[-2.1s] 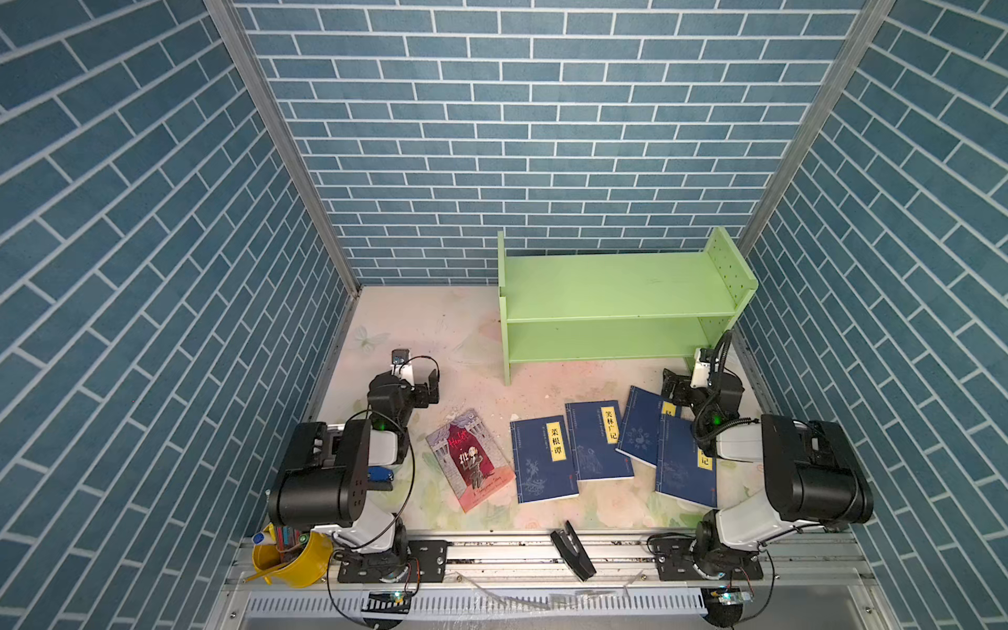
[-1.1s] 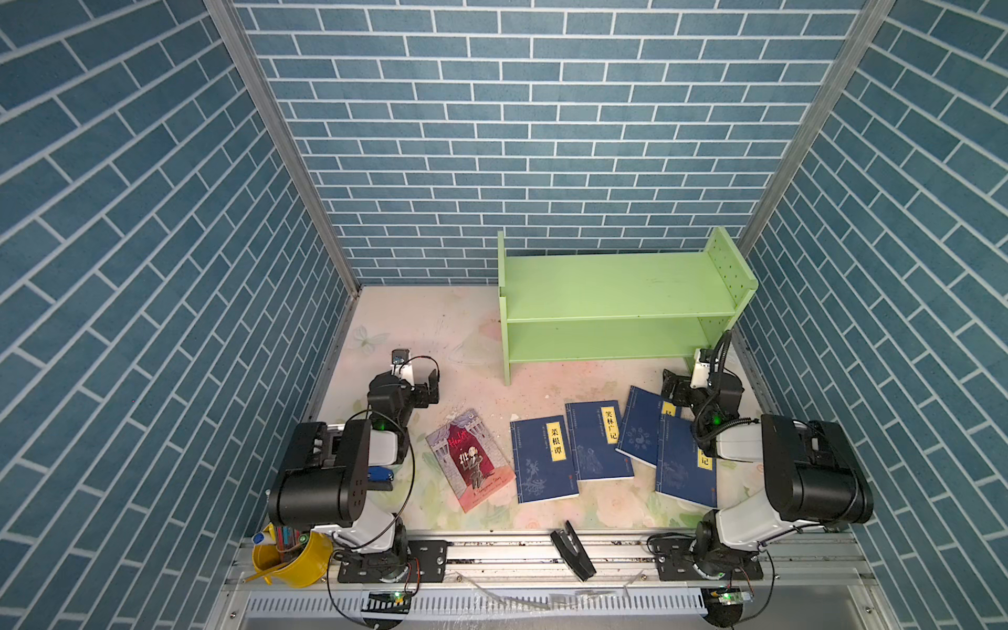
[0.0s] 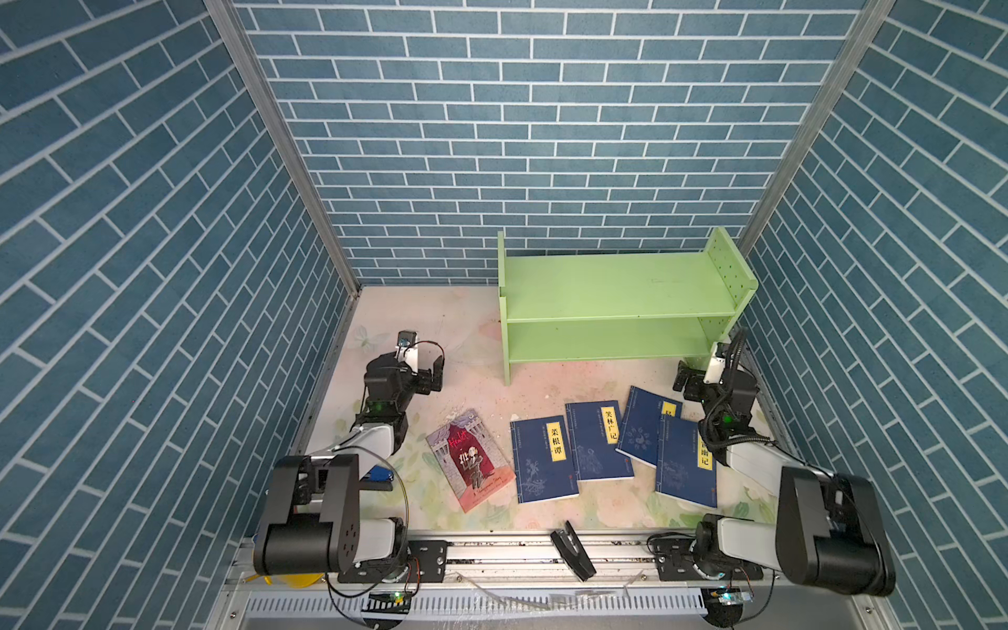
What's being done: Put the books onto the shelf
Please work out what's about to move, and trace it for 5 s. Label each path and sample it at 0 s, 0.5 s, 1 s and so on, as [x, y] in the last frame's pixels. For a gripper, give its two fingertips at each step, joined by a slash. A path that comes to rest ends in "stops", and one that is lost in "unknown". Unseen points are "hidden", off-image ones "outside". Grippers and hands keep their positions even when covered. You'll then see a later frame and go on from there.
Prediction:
blue book with yellow label: [687, 461] [687, 461] [687, 461] [687, 461] [687, 461] [687, 461] [682, 460] [660, 452] [636, 441] stops
robot's left gripper: [403, 352]/[441, 359] [419, 356]/[455, 368] [449, 379]/[481, 398] [495, 393]/[522, 418] [505, 383]/[533, 401] [509, 380]/[538, 395] [509, 382]/[538, 397] [520, 390]/[548, 406] [545, 418]/[572, 426] [569, 433]/[593, 447] [578, 449]/[603, 457]
robot's right gripper: [681, 363]/[721, 370] [719, 378]/[759, 404] [705, 422]/[741, 453] [689, 436]/[724, 467] [695, 434]/[729, 466] [695, 436]/[729, 469] [680, 433]/[711, 463] [656, 428]/[686, 455] [638, 434]/[667, 458] [642, 451]/[666, 474] [645, 454]/[659, 469]

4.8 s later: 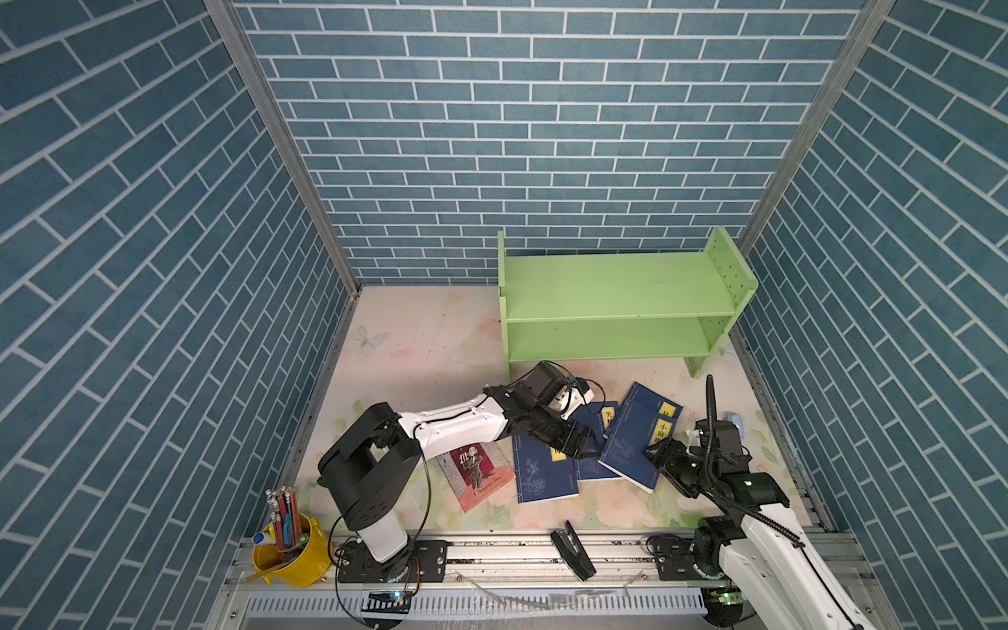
blue book with yellow label: [638, 441] [638, 441] [638, 441] [639, 442] [642, 446] [641, 442] [647, 440] [663, 424] [638, 374] [627, 346] [635, 338]
robot's left gripper: [576, 442]/[601, 453] [588, 454]/[612, 461] [595, 459]/[616, 463] [605, 462]/[621, 463] [613, 463]/[616, 463] [610, 458]/[613, 458] [608, 460]/[611, 462] [615, 441]/[617, 444] [585, 392]/[587, 394] [579, 382]/[581, 384] [587, 374]/[588, 375]
robot's right gripper: [643, 453]/[661, 470] [647, 454]/[659, 467] [647, 456]/[659, 469] [646, 459]/[658, 471] [646, 461]/[660, 475] [662, 441]/[679, 458] [683, 418]/[701, 435] [696, 404]/[711, 414] [703, 394]/[715, 397] [667, 378]/[669, 383] [661, 368]/[657, 370]

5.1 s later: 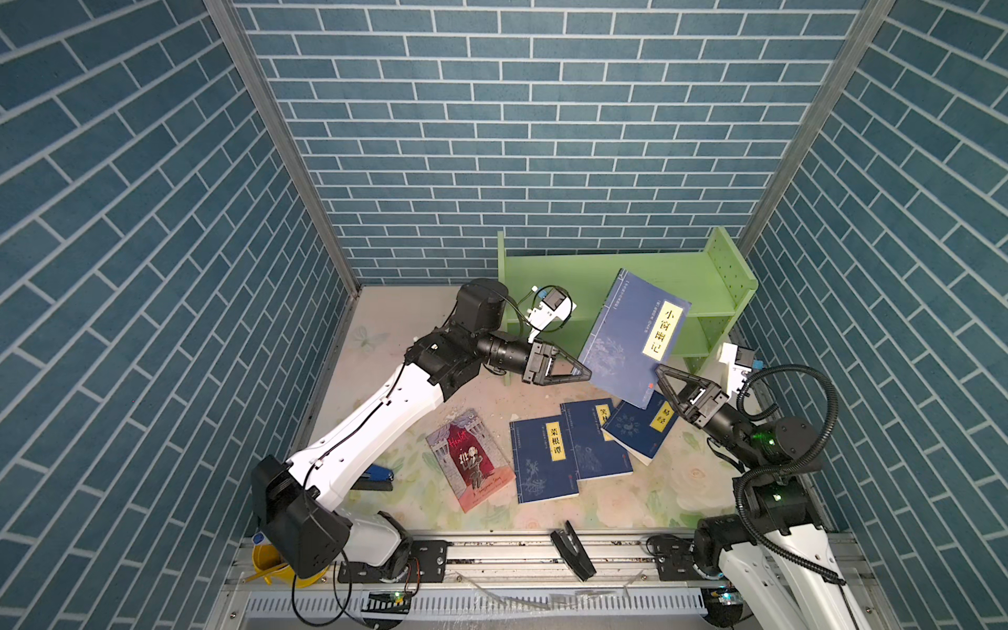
blue book with yellow label: [636, 337] [635, 335] [621, 340] [603, 351] [587, 357] [572, 343] [557, 328] [551, 303] [548, 307] [552, 317] [554, 327]
robot's left gripper: [588, 373]/[589, 374] [590, 371]/[591, 371] [578, 378]/[579, 378] [534, 356]/[543, 365] [551, 367]/[554, 370] [560, 351]/[560, 351] [531, 323]/[532, 322] [526, 290]/[526, 289] [525, 298]/[525, 296] [529, 309]/[529, 307] [528, 324]/[531, 316]
robot's right gripper: [658, 366]/[653, 369] [631, 362]/[624, 363] [626, 364]/[625, 364] [618, 370]/[618, 369] [607, 385]/[607, 385] [598, 389]/[597, 389] [610, 381]/[610, 377] [591, 382]/[587, 378] [562, 369]/[561, 365] [566, 353]/[565, 349] [564, 353]/[564, 353]

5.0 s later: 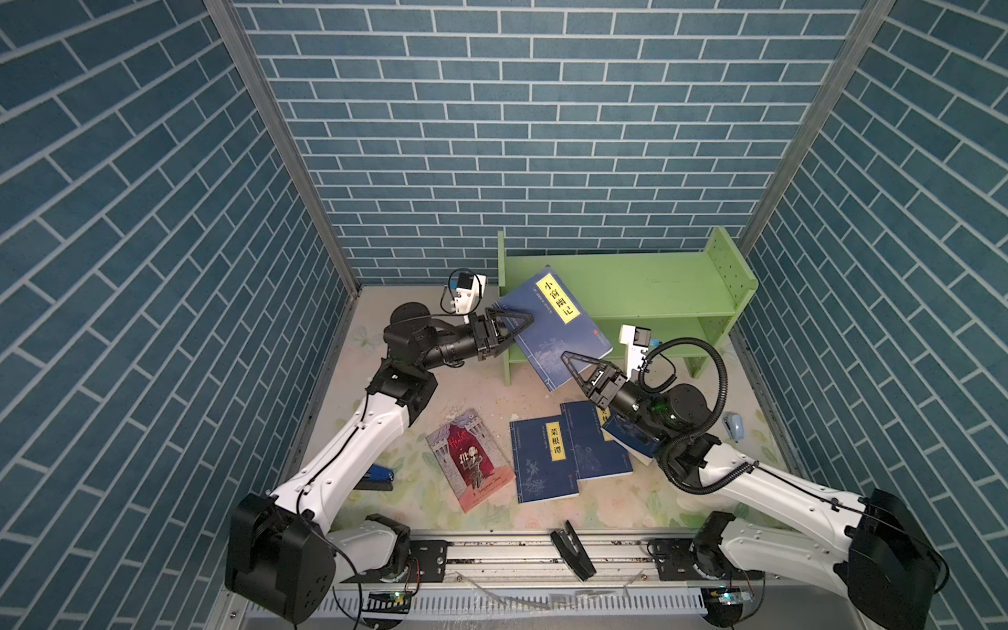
blue book with yellow label: [554, 328] [563, 369] [565, 397] [554, 407] [547, 407] [547, 391] [547, 392] [558, 383] [573, 380] [572, 368] [566, 360]
robot's left gripper: [527, 327]/[532, 318] [509, 356]/[518, 362] [505, 369]/[516, 379] [520, 382]/[522, 386] [526, 390]/[526, 391] [527, 376]/[528, 376] [526, 377]/[527, 377] [489, 362]/[508, 361] [475, 350]/[495, 355] stops
robot's right gripper: [564, 355]/[564, 354] [589, 385]/[590, 384] [587, 418]/[588, 417] [585, 424]/[585, 423] [579, 419]/[579, 415] [578, 415]/[578, 411] [580, 413]/[580, 412] [583, 405]/[583, 405] [593, 402]/[594, 402] [588, 388]/[589, 389] [584, 378]/[584, 379]

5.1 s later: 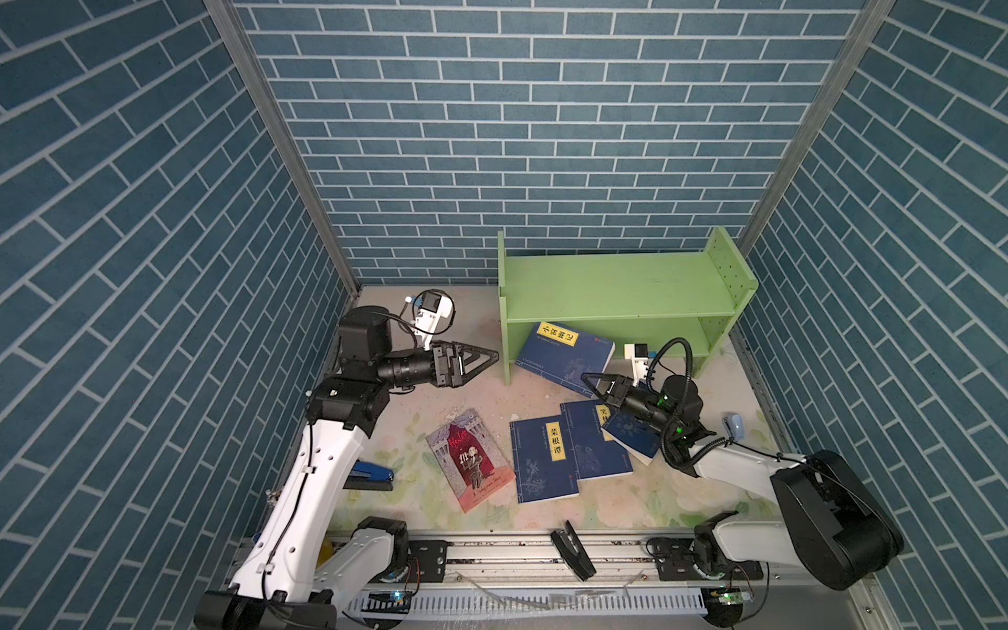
blue book with yellow label: [565, 359] [561, 356] [559, 367] [558, 357] [568, 321] [567, 296] [561, 292] [559, 293] [561, 293] [560, 295] [553, 295]
robot's left gripper: [480, 352]/[497, 355] [480, 353]/[497, 356] [481, 353]/[497, 356] [478, 346]/[493, 349] [479, 346]/[493, 351] [480, 344]/[493, 350] [482, 340]/[494, 345] [483, 334]/[494, 339] [478, 332]/[494, 340] [473, 335]/[493, 345] [460, 330]/[489, 343]
robot's right gripper: [584, 376]/[584, 377] [581, 372]/[581, 373] [586, 390]/[586, 390] [589, 376]/[589, 376] [602, 338]/[602, 338] [596, 306]/[596, 307] [588, 302]/[588, 304] [583, 292]/[588, 303] [588, 283]/[603, 297] [582, 288]/[601, 296] [571, 285]/[591, 293]

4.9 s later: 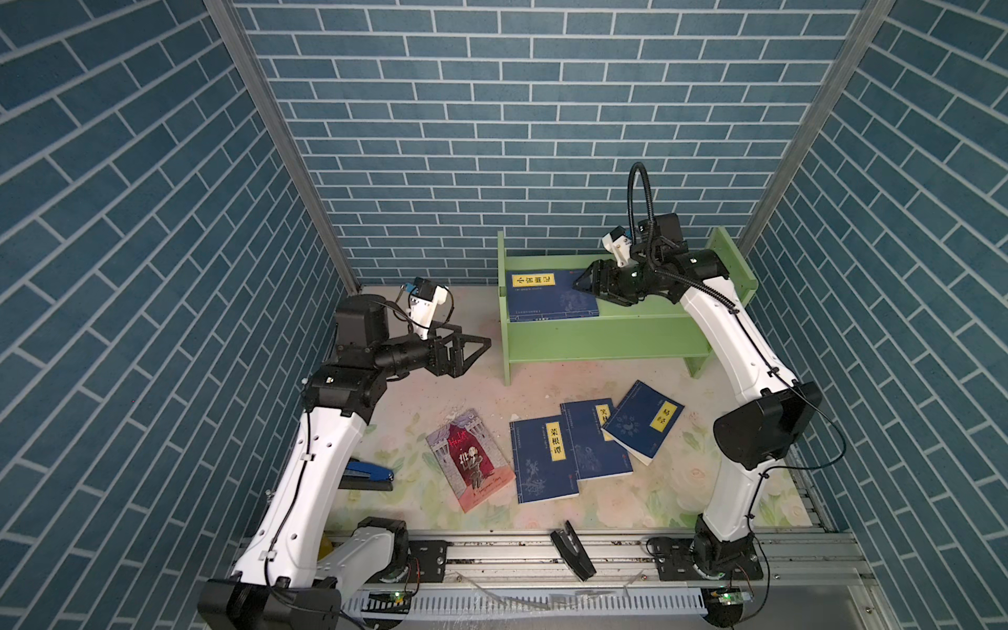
robot's left gripper: [462, 329]/[489, 342] [472, 337]/[502, 355] [475, 318]/[506, 337] [479, 309]/[509, 327] [476, 304]/[508, 321] [474, 304]/[507, 321] [462, 326]/[498, 340] [491, 401]/[517, 403] [501, 401]/[526, 404] [533, 410]/[554, 424] [540, 404]/[562, 417]
robot's right gripper: [572, 286]/[592, 293] [570, 285]/[592, 292] [580, 299]/[602, 307] [579, 299]/[601, 308] [577, 300]/[598, 309] [579, 300]/[600, 309] [605, 334]/[628, 339] [608, 436]/[631, 442] [642, 441]/[665, 460] [650, 445]/[664, 464] [650, 450]/[658, 460]

